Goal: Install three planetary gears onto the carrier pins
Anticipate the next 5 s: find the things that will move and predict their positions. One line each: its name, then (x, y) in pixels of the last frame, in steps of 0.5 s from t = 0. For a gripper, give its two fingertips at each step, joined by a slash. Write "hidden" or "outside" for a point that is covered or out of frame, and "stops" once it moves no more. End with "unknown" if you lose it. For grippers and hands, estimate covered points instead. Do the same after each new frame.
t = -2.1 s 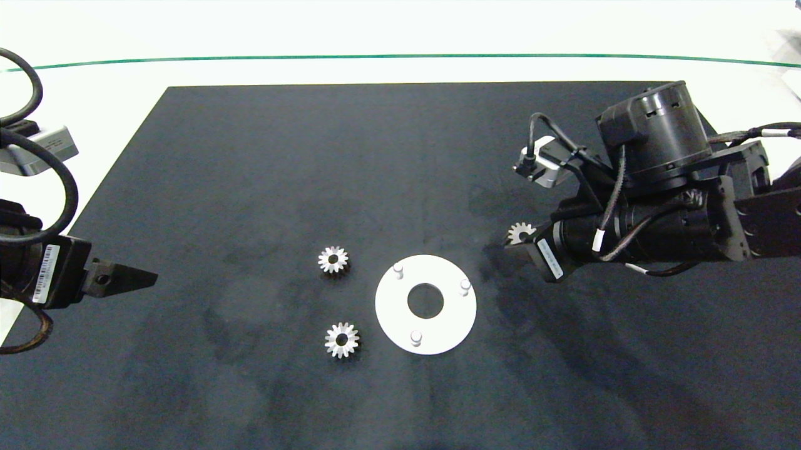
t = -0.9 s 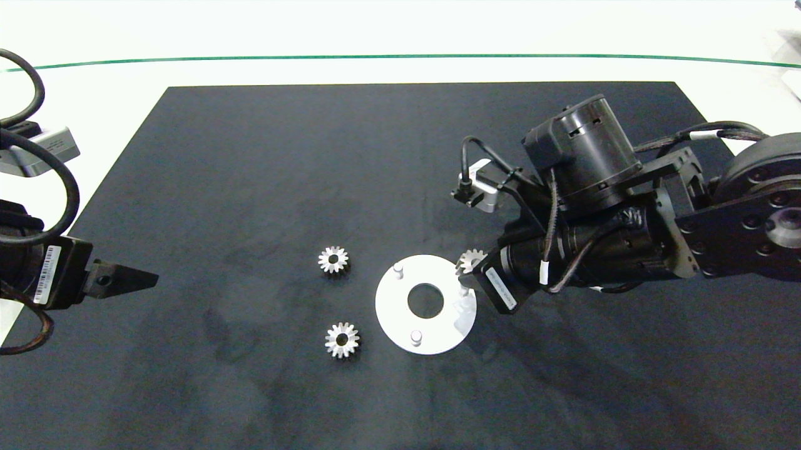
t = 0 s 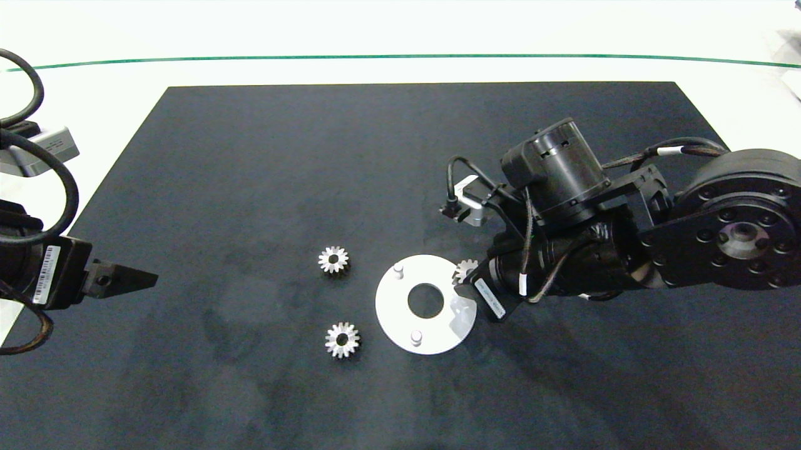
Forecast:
robot's left gripper: (62, 255)/(152, 278) (63, 256)/(153, 280) (63, 257)/(153, 280) (63, 257)/(153, 280) (62, 257)/(152, 280) (63, 258)/(152, 281) (63, 258)/(152, 281) (67, 257)/(156, 281) (143, 270)/(221, 296) (246, 239)/(318, 283) (287, 253)/(351, 298)
robot's right gripper: (466, 278)/(475, 269) (471, 277)/(480, 268) (468, 277)/(477, 268) (465, 280)/(475, 271) (458, 279)/(467, 270) (460, 280)/(470, 271) (442, 300)/(491, 254) (465, 279)/(518, 235) (627, 259)/(701, 221) (771, 266)/outside (791, 272)/outside

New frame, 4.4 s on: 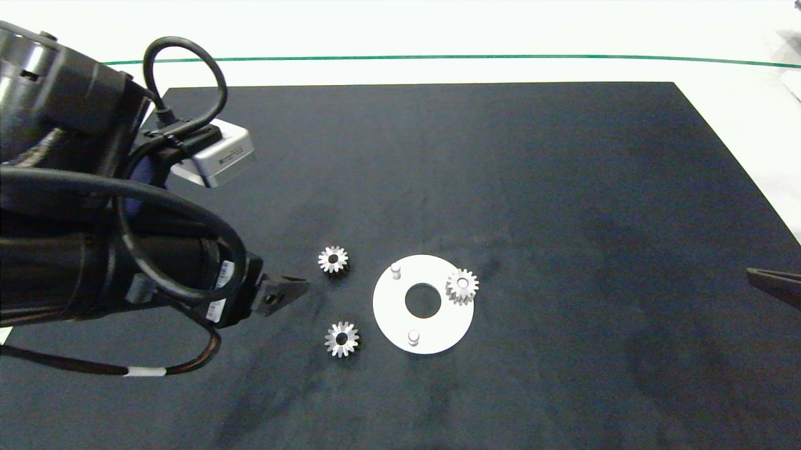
robot's left gripper: (227, 247)/(301, 288) (291, 239)/(356, 282) (301, 285)/(365, 341) (305, 311)/(368, 375) (321, 321)/(379, 380) (322, 318)/(376, 373) (330, 317)/(383, 370) (333, 323)/(377, 369) (337, 327)/(373, 365) (342, 330)/(370, 360) (346, 336)/(365, 357)
robot's right gripper: (756, 268)/outside (791, 272)/outside (792, 274)/outside (794, 276)/outside (790, 280)/outside (788, 282)/outside stops

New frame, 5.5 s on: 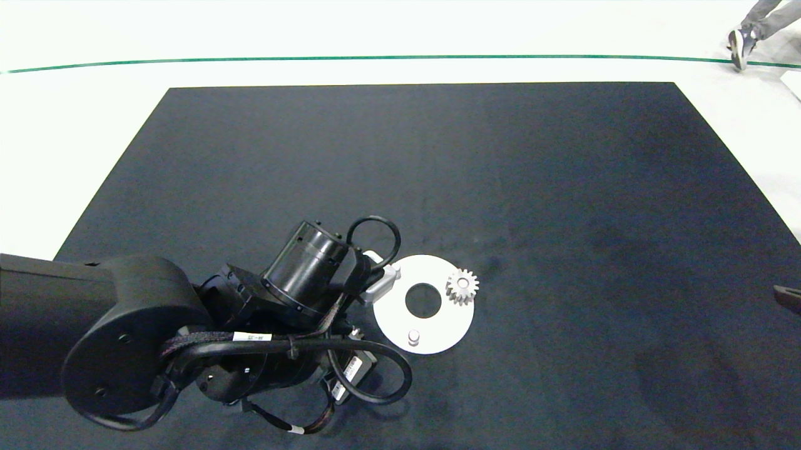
small silver gear: (348, 341) (358, 326) (384, 336) hidden hidden hidden hidden hidden hidden hidden hidden
robot's left gripper: (349, 337)/(361, 350) (357, 319)/(368, 333) (384, 331)/(396, 349) (404, 328)/(415, 345) (421, 329)/(433, 346) (424, 332)/(435, 348) (425, 329)/(436, 345) (424, 323)/(435, 339) (419, 325)/(430, 341) (415, 326)/(426, 341) (411, 328)/(421, 344)
robot's right gripper: (788, 286)/outside (790, 287)/outside (789, 291)/outside (794, 291)/outside (799, 290)/outside outside stops

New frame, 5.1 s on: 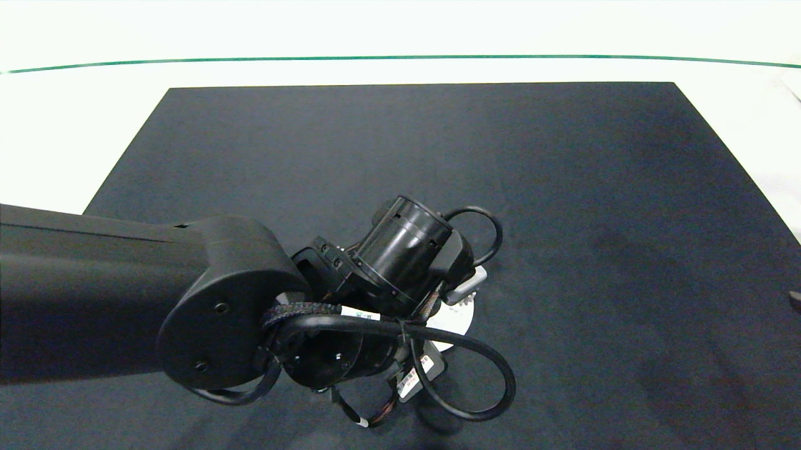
robot's left gripper: (411, 328)/(422, 343) (413, 328)/(423, 344) (395, 302)/(442, 373) (394, 298)/(442, 369) (358, 235)/(416, 289) (327, 223)/(383, 264) (327, 233)/(381, 271) (321, 238)/(373, 274) (317, 242)/(364, 274) (320, 250)/(358, 276) (325, 251)/(356, 272)

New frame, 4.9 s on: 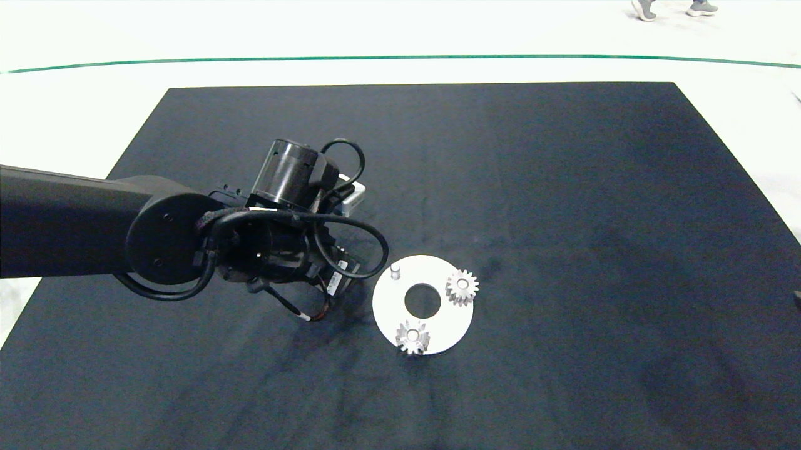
small silver gear: hidden hidden (337, 260) (345, 255) (378, 257) (390, 260) (392, 263) (394, 265) stops
robot's left gripper: (323, 250)/(357, 273) (328, 253)/(353, 271) (331, 256)/(348, 269) (336, 252)/(348, 261) (374, 260)/(386, 271) (394, 256)/(406, 267) (391, 261)/(403, 271) stops

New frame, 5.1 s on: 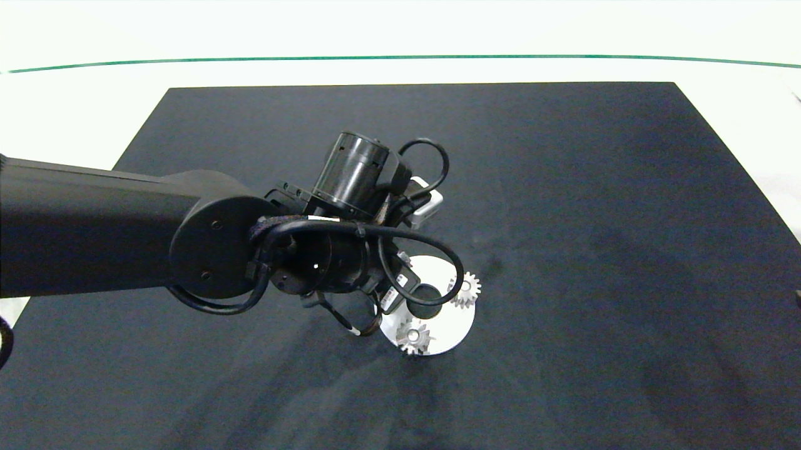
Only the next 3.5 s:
robot's left gripper: (394, 261)/(404, 273) (394, 263)/(405, 275) (375, 248)/(420, 301) (374, 245)/(419, 298) (362, 216)/(412, 267) (358, 210)/(408, 259) stops

